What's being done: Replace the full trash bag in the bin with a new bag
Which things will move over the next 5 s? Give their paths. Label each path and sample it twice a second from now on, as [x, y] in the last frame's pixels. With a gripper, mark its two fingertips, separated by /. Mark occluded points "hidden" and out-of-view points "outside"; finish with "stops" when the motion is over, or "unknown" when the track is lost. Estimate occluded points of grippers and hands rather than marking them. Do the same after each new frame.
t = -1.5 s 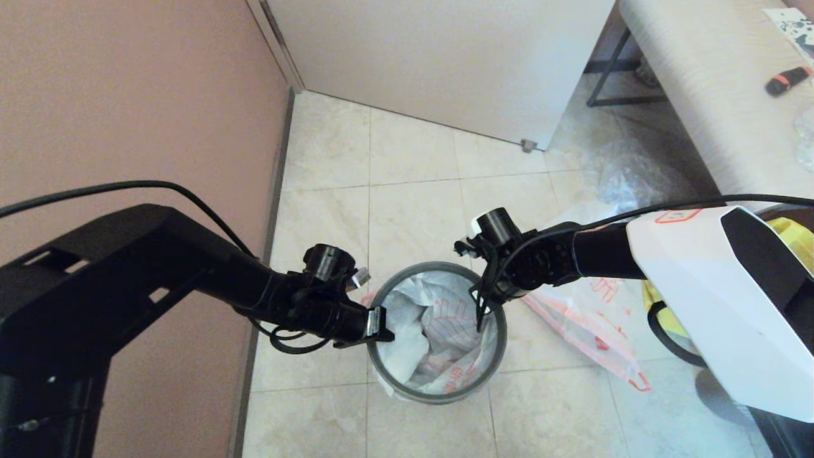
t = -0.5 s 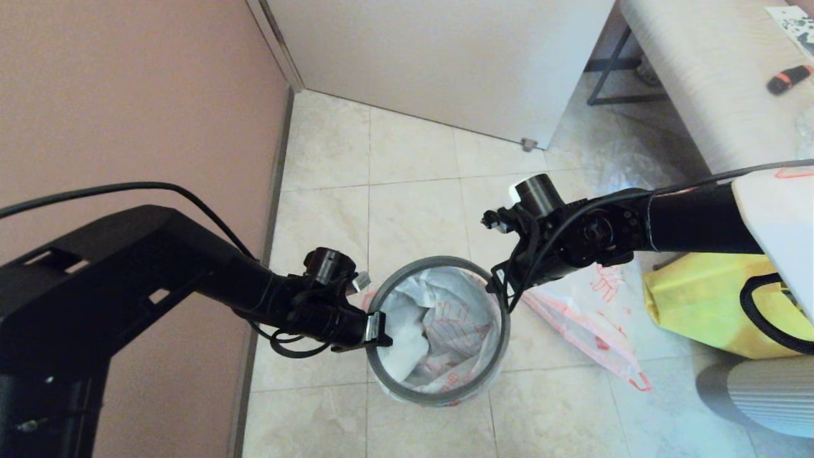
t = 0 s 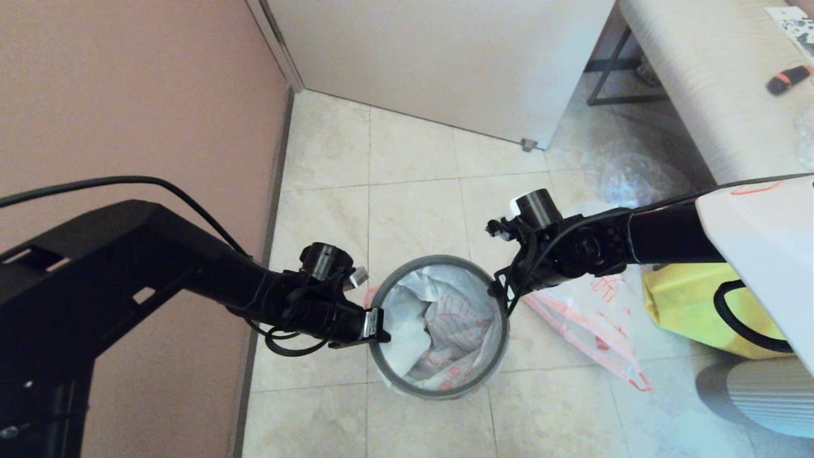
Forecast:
robot's left gripper: [387, 340]/[388, 340] [393, 341]/[394, 341] [394, 341]/[394, 341] [393, 340]/[394, 340] [392, 340]/[393, 340] [391, 341]/[391, 340] [387, 338]/[388, 338] [397, 301]/[397, 300] [380, 252]/[380, 252] [373, 242]/[373, 242] [371, 243]/[372, 243]
robot's right gripper: [495, 288]/[538, 269] [495, 299]/[537, 279] [484, 304]/[526, 283] [499, 292]/[536, 274] [494, 292]/[495, 292] [492, 311]/[492, 310] [492, 316]/[493, 316] [484, 290]/[485, 289] [452, 288]/[453, 288] [450, 313]/[451, 312] [467, 330]/[467, 329]

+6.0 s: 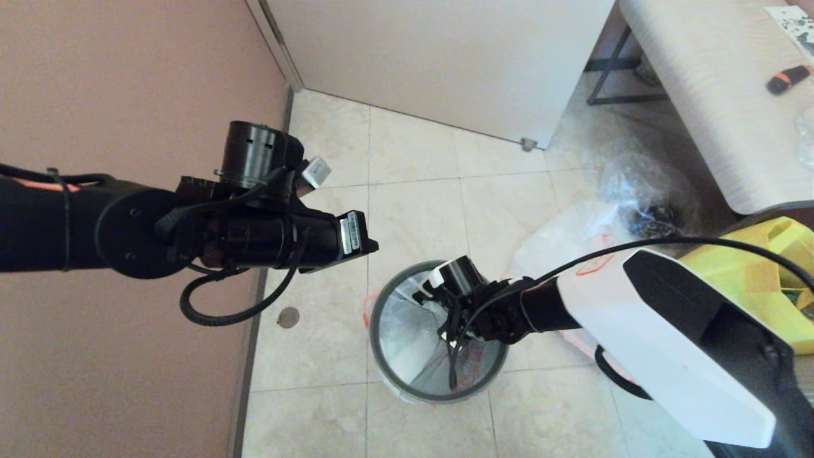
robot's left gripper: [376, 248]/[376, 247] [347, 242]/[348, 242] [260, 233]/[262, 233] [146, 248]/[148, 247] outside outside outside outside outside stops
robot's right gripper: [459, 315]/[460, 315] [514, 312]/[515, 311] [595, 299]/[597, 299] [742, 298]/[744, 297] outside [708, 217]/[709, 217] outside outside outside stops

